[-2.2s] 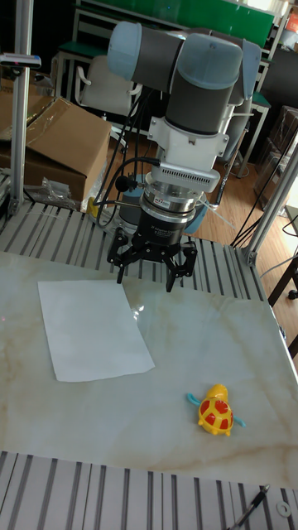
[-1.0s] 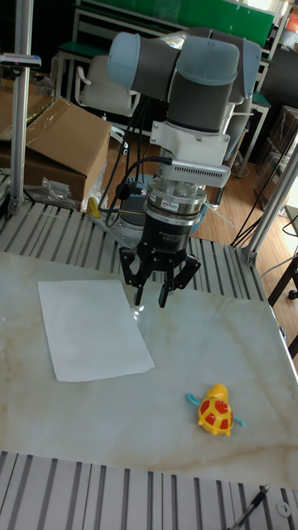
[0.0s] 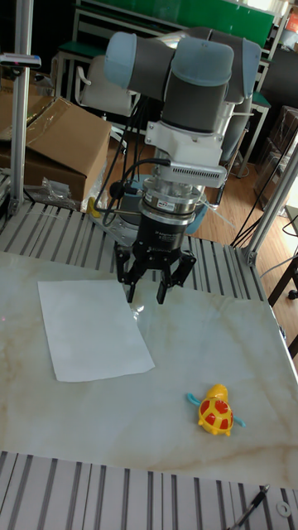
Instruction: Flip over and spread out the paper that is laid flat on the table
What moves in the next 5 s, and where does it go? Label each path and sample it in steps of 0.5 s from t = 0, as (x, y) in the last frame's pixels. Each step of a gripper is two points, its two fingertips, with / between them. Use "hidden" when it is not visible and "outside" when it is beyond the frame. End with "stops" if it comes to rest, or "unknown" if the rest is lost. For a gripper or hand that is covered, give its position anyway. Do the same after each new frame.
black two-finger gripper: (130, 302)/(160, 303) (128, 304)/(162, 304) (122, 307)/(160, 303) (114, 311)/(155, 305) (100, 322)/(141, 314) (86, 334)/(128, 323) (73, 348)/(114, 334) (60, 362)/(100, 346) (50, 376)/(89, 358) (53, 385)/(90, 367) (56, 384)/(92, 366)

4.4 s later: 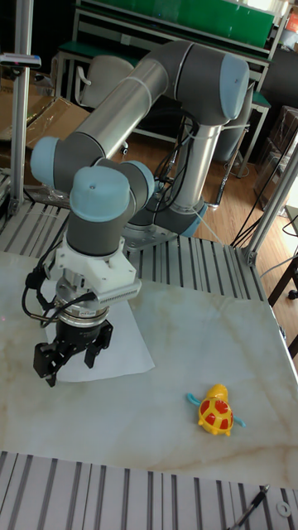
white sheet of paper: (92, 330) (92, 330) (92, 330) (92, 330) (92, 330) (92, 330) (93, 329) (95, 327) (102, 326) (108, 325) (113, 315)
black two-finger gripper: (52, 386)/(90, 367) (55, 385)/(92, 366) (55, 384)/(91, 366) (52, 383)/(88, 365) (55, 381)/(89, 363) (58, 380)/(86, 366) (63, 378)/(82, 369) (73, 373)/(77, 371) (80, 364)/(85, 362) (87, 355)/(93, 353) (94, 333)/(100, 331)

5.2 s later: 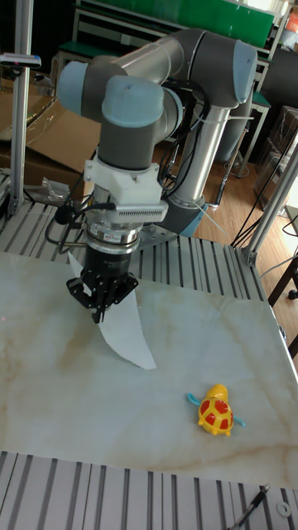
white sheet of paper: (115, 310) (108, 297) (102, 285) (102, 277) (99, 266) (92, 265) (85, 264) (81, 273) (79, 280) (81, 288) (87, 296)
black two-finger gripper: (97, 323)/(102, 321) (98, 302)/(103, 300) (100, 283)/(105, 282) (111, 271)/(115, 270) (122, 262)/(125, 261) (116, 261)/(119, 260) (110, 260)/(113, 259) (100, 268)/(102, 267) (108, 272)/(111, 271) (114, 276)/(117, 275) (118, 281)/(121, 280)

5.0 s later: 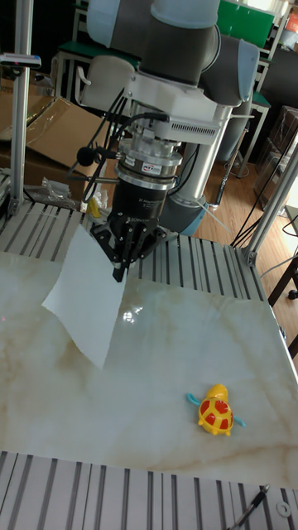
white sheet of paper: (87, 296) (93, 292) (98, 288) (96, 293) (90, 298) (87, 298) (73, 302) (68, 310) (74, 323) (81, 334) (68, 345)
black two-finger gripper: (118, 281)/(121, 280) (120, 279)/(123, 278) (122, 276)/(125, 275) (117, 282)/(120, 281) (117, 288)/(119, 287) (112, 288)/(115, 287) (101, 292)/(104, 291) (100, 299)/(103, 298) (109, 310)/(115, 308) (115, 320)/(126, 318) (108, 321)/(138, 315)

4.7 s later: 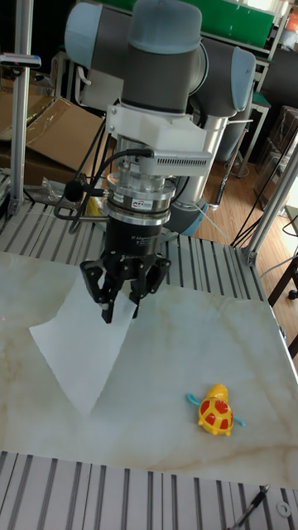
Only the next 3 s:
white sheet of paper: (84, 339) (58, 349) (32, 358) (16, 364) stops
black two-finger gripper: (109, 323)/(135, 318) (107, 320)/(140, 313) (106, 316)/(145, 307) (108, 313)/(145, 304) (117, 310)/(135, 306) (123, 311)/(126, 310) (117, 321)/(121, 321)

